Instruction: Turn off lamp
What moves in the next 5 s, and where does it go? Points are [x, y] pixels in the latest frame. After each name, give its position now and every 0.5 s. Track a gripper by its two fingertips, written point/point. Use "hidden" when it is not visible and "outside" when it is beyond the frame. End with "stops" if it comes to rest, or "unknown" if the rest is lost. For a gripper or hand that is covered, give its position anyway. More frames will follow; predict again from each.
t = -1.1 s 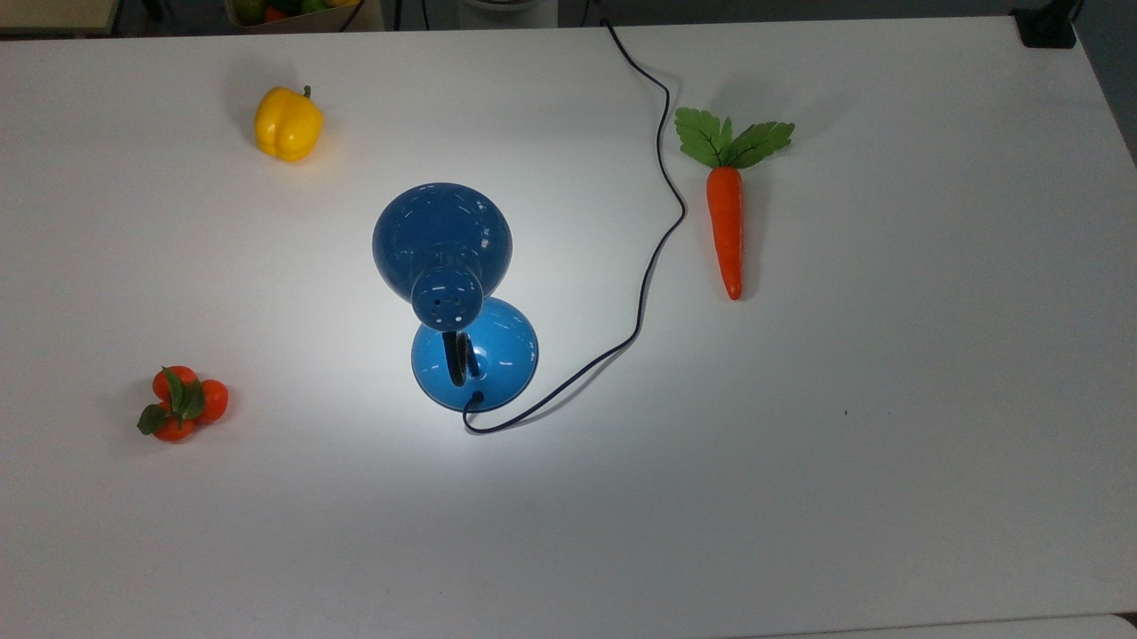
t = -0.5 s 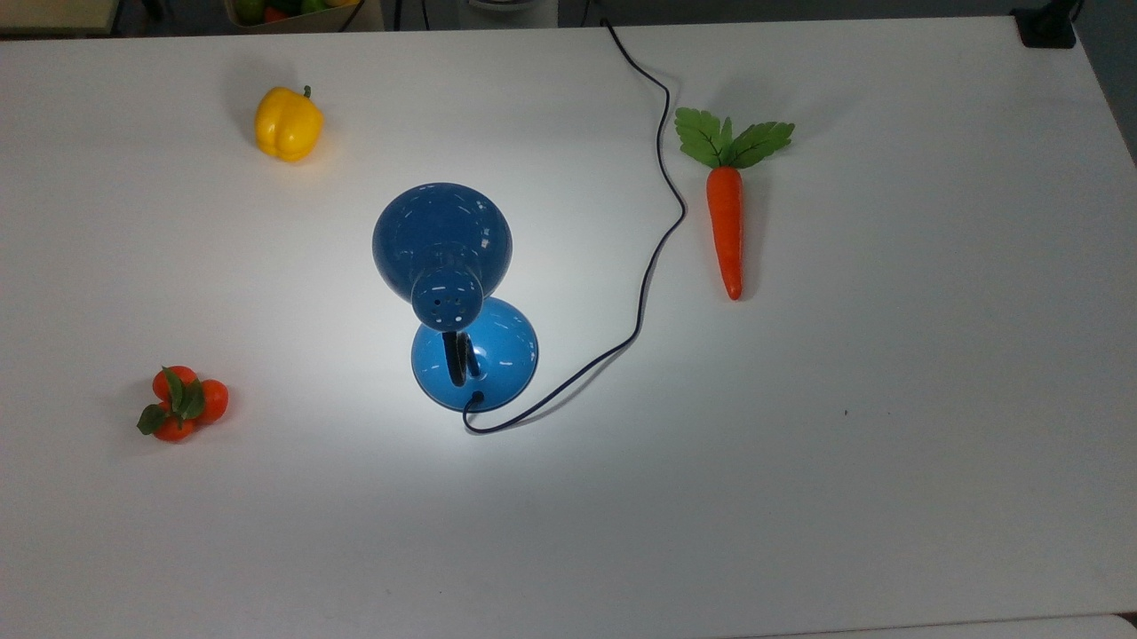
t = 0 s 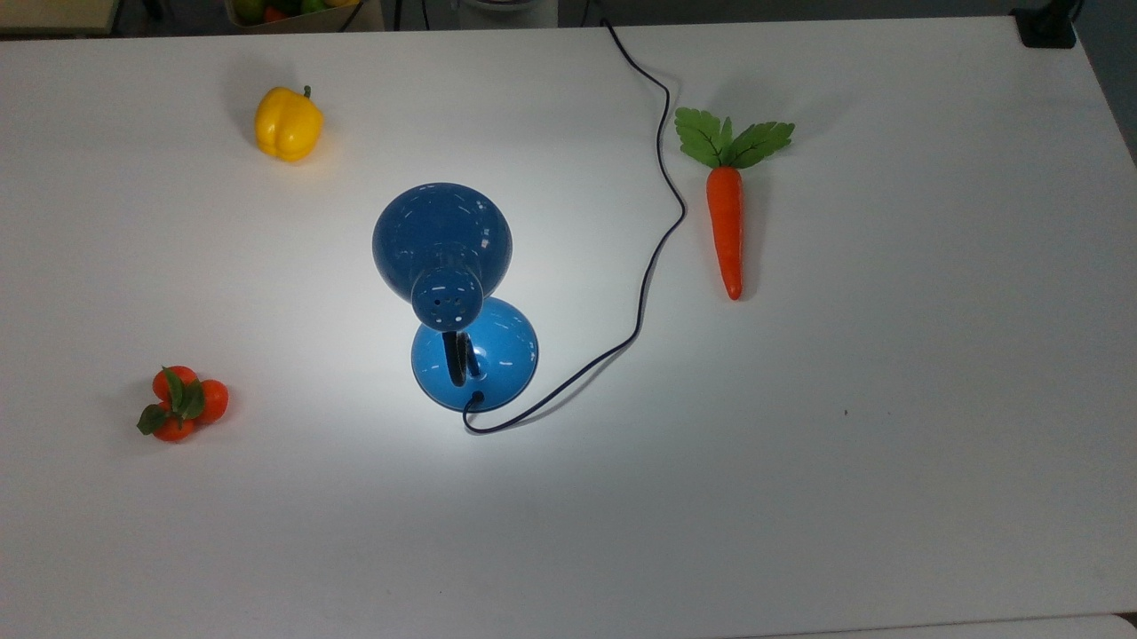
robot gripper: outside outside [421, 55]/[430, 55] [440, 141]/[448, 141] [452, 220]/[459, 220] [457, 269]/[464, 269] [458, 294]/[466, 294] [463, 308]/[471, 308] [464, 307]/[471, 307] [464, 281]/[471, 281] [458, 217]/[465, 217]

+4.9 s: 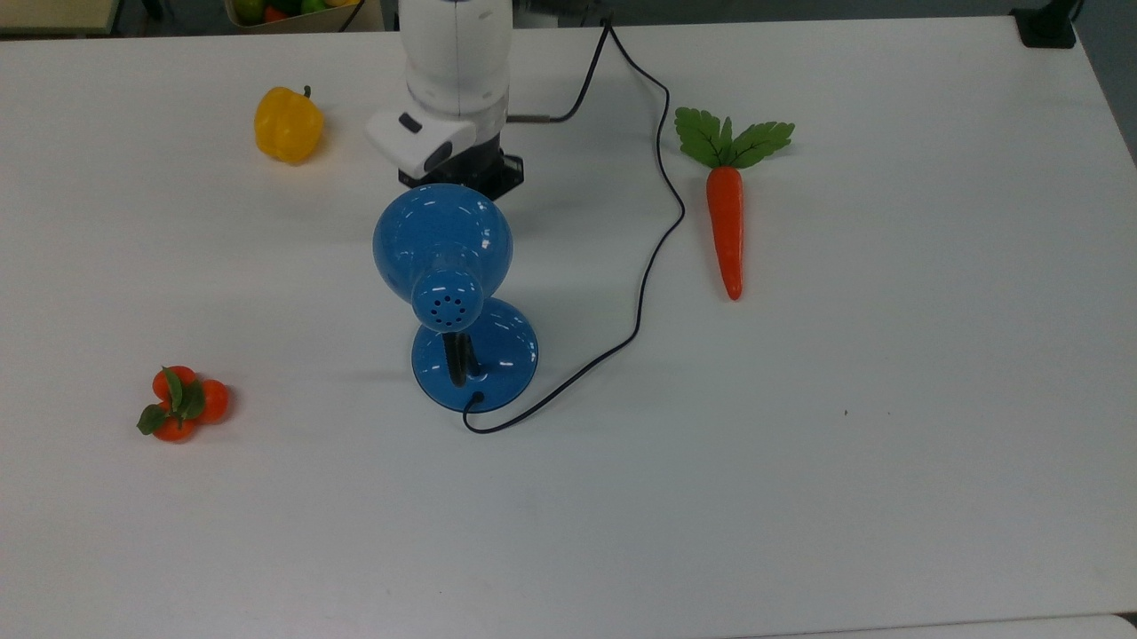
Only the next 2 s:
robot gripper: [460, 231]/[467, 231] [444, 141]/[451, 141] [439, 68]/[448, 68] [424, 42]/[455, 44] [380, 7]/[485, 15]

